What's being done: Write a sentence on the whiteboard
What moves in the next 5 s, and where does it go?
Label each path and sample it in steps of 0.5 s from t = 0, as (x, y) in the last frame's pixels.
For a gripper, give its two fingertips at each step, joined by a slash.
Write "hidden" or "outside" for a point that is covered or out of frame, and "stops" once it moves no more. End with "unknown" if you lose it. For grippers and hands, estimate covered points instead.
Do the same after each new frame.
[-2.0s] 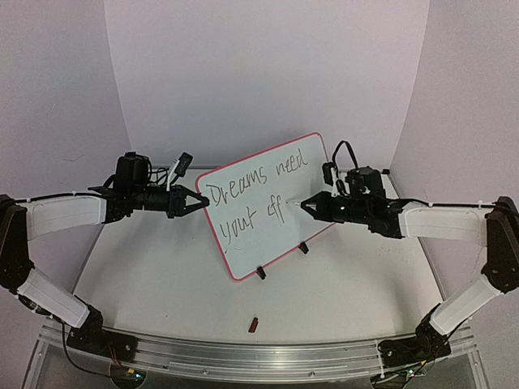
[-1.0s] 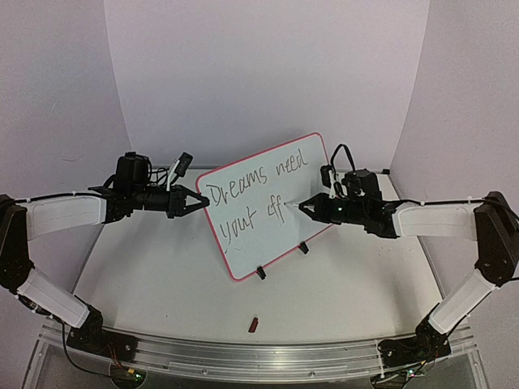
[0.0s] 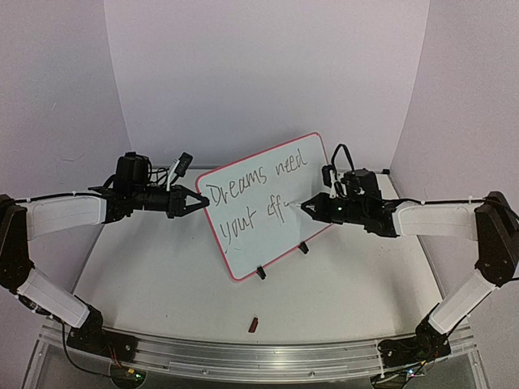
right gripper: (301, 204)/(301, 208) (300, 200)/(300, 204) (299, 201)/(299, 205) (303, 196)/(303, 200) (304, 194)/(304, 198) (303, 195)/(303, 199) (303, 196)/(303, 200) (305, 200)/(305, 204) (307, 207)/(307, 211) (306, 203)/(306, 207) (306, 198)/(306, 202)

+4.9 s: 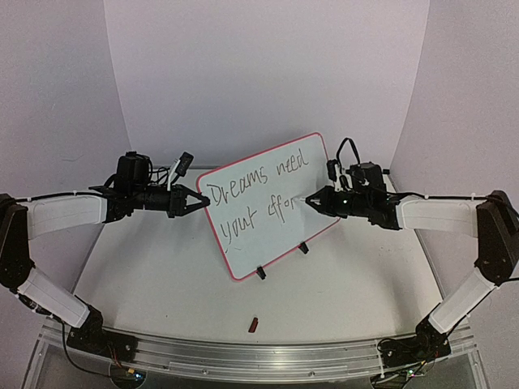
white marker pen: (311, 200) (312, 200) (313, 200) (315, 199) (319, 199) (321, 192) (319, 192) (317, 197) (321, 202) stops
right gripper: (306, 198)/(306, 202) (307, 197)/(307, 202) (309, 197)/(309, 201) (310, 197)/(310, 201) (314, 195)/(314, 199) (316, 189)/(316, 193) (315, 190)/(315, 194) (312, 195)/(312, 199) (316, 200)/(316, 204) stops

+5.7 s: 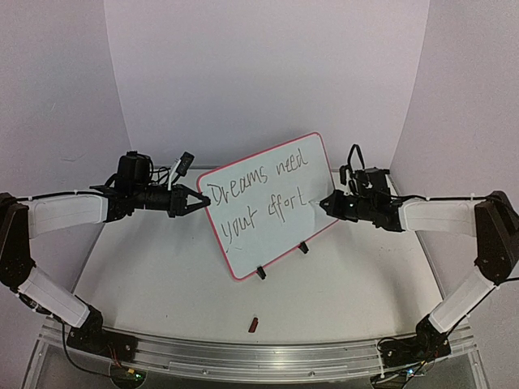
white marker pen: (324, 203) (337, 190) (348, 190) (355, 193) (367, 206) (371, 224) (374, 226) (374, 227) (375, 227) (374, 228) (357, 237)
left gripper: (210, 199)/(210, 203) (211, 199)/(211, 203) (212, 212)/(212, 217) (202, 224)/(202, 229) (208, 270)/(208, 275) (250, 327)/(248, 331) (256, 323)/(249, 327) (256, 324)/(249, 327) (256, 325)/(250, 325) (256, 324)/(250, 324) (255, 317)/(252, 318)
right gripper: (319, 201)/(319, 205) (332, 186)/(331, 190) (342, 187)/(341, 191) (349, 189)/(349, 193) (361, 204)/(361, 208) (364, 221)/(364, 226) (368, 223)/(368, 228) (368, 224)/(368, 229) (369, 224)/(369, 229) (368, 226)/(368, 230) (352, 234)/(353, 239)

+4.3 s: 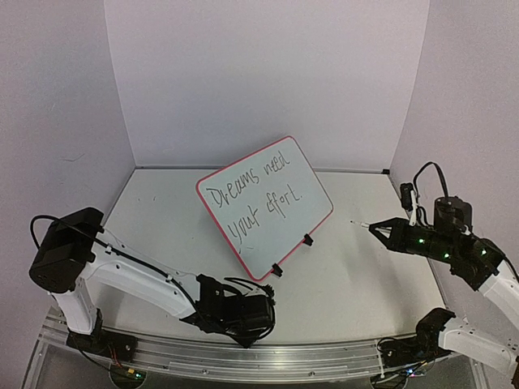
white marker pen: (375, 227) (372, 230) (338, 245) (319, 261) (312, 276) (307, 286) stops
dark red marker cap: hidden hidden (258, 302) (264, 301) (272, 301) (275, 302) stops
left gripper: (256, 325)/(250, 325) (256, 323)/(251, 323) (254, 310)/(254, 313) (259, 303)/(261, 308) (267, 302)/(268, 308) (270, 304)/(271, 309) (271, 305)/(272, 310) (271, 306)/(272, 310) (271, 306)/(272, 311) stops
right gripper: (369, 224)/(369, 229) (367, 227)/(367, 232) (336, 242)/(337, 247) (318, 258)/(320, 263) (312, 274)/(314, 279) (307, 283)/(310, 288) stops

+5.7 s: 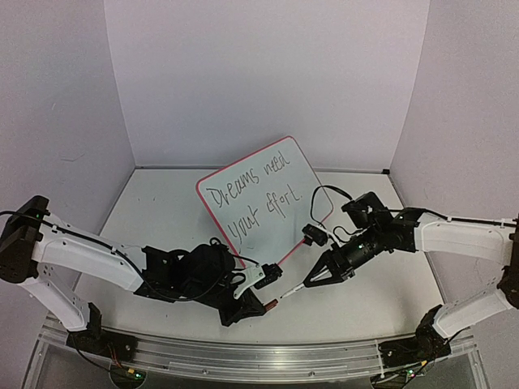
dark red marker cap: (270, 306) (272, 305) (274, 304) (274, 303) (273, 304) (273, 303) (273, 304) (277, 303) (282, 300) (278, 304) (277, 304)
left gripper: (264, 307)/(266, 313) (266, 306)/(268, 312) (268, 306)/(270, 311) (268, 305)/(270, 310) (268, 305)/(269, 311) (268, 305)/(269, 310) (268, 305)/(269, 311) (271, 305)/(273, 310) (276, 302)/(278, 307) (273, 306)/(274, 311) (272, 305)/(273, 310)
right gripper: (303, 282)/(306, 287) (303, 283)/(305, 288) (302, 283)/(305, 288) (302, 281)/(306, 286) (302, 282)/(306, 287) (302, 284)/(305, 289) (301, 284)/(304, 290) (301, 284)/(304, 290) (299, 286)/(302, 291) (294, 291)/(296, 296) (291, 291)/(294, 296)

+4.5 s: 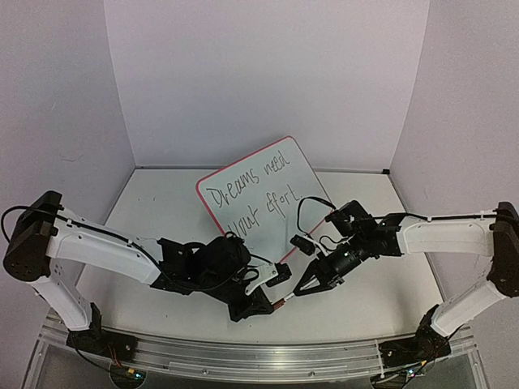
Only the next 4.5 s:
dark red marker cap: (278, 305) (277, 304) (274, 303) (278, 302) (281, 300) (290, 308) stops
left gripper: (272, 306)/(274, 311) (272, 305)/(273, 310) (269, 304)/(271, 310) (258, 280)/(264, 290) (247, 254)/(257, 269) (220, 255)/(226, 262) (182, 231)/(189, 240) (139, 197)/(146, 211) (126, 195)/(134, 217) (126, 203)/(134, 225)
right gripper: (294, 291)/(296, 296) (291, 291)/(294, 296) (288, 290)/(290, 295) (291, 289)/(293, 294) (294, 289)/(297, 293) (313, 277)/(329, 282) (345, 251)/(366, 259) (382, 218)/(388, 229) (402, 221)/(398, 239) (406, 222)/(401, 241)

